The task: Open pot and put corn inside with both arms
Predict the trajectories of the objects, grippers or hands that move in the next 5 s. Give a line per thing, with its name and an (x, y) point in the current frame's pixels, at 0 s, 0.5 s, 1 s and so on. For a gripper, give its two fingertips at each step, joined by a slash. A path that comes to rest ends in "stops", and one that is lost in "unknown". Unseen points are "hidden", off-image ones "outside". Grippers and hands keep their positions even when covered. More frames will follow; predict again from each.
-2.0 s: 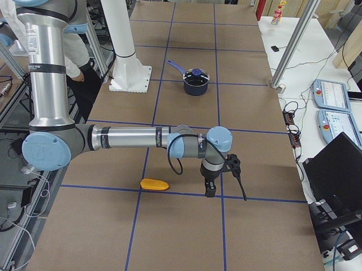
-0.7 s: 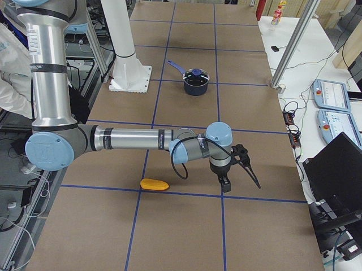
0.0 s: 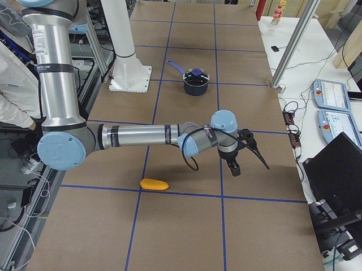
glass lid with blue knob: (196, 76) (196, 76) (196, 76) (196, 76) (196, 76) (196, 76) (196, 76) (196, 76) (196, 76) (198, 64) (199, 50)
robot's left gripper: (215, 3)/(211, 7) (214, 19)/(212, 22) (207, 36)/(206, 41) (201, 53)/(200, 60) (198, 64)/(198, 72) (197, 69)/(197, 77) (196, 70)/(195, 79) (195, 73)/(195, 79) (195, 73)/(195, 79) (195, 66)/(194, 71) (199, 47)/(196, 52)

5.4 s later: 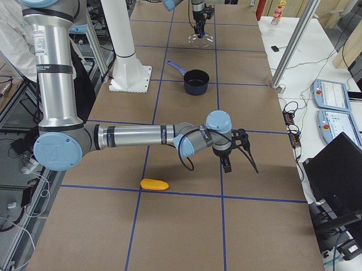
glass lid with blue knob: (201, 40) (193, 32) (189, 31) (188, 33) stops
robot's left gripper: (200, 35)/(196, 39) (192, 30)/(189, 34) (188, 29)/(184, 32) (187, 32)/(183, 35) (188, 34)/(184, 36) (191, 30)/(185, 34) (203, 12)/(198, 17) outside outside stops
robot's right gripper: (221, 152)/(227, 170) (220, 153)/(226, 170) (220, 153)/(226, 170) (220, 153)/(226, 170) (220, 153)/(226, 170) (221, 151)/(226, 168) (207, 144)/(209, 161) (180, 149)/(180, 166) (163, 172)/(161, 190) (159, 182)/(157, 200) (163, 179)/(161, 196)

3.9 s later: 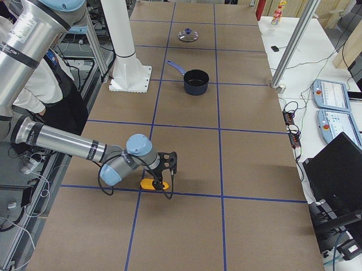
yellow corn cob: (154, 185) (154, 185) (154, 185) (155, 183) (156, 178) (161, 168) (183, 128) (204, 89) (201, 83) (197, 78) (195, 80)
robot's right gripper: (165, 168)/(164, 185) (159, 181)/(157, 199) (163, 180)/(161, 197) (162, 178)/(160, 193) (161, 179)/(160, 186) (172, 162)/(172, 170) (199, 130)/(199, 137) (209, 87)/(209, 92) (205, 70)/(204, 75) (201, 76)/(199, 80) (202, 76)/(200, 82)

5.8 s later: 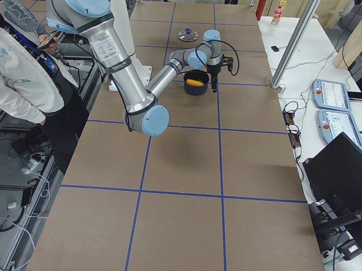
robot's right gripper: (215, 82)/(214, 92) (228, 107)/(232, 119) (222, 146)/(226, 162) (201, 173)/(201, 192) (199, 177)/(198, 197) stops

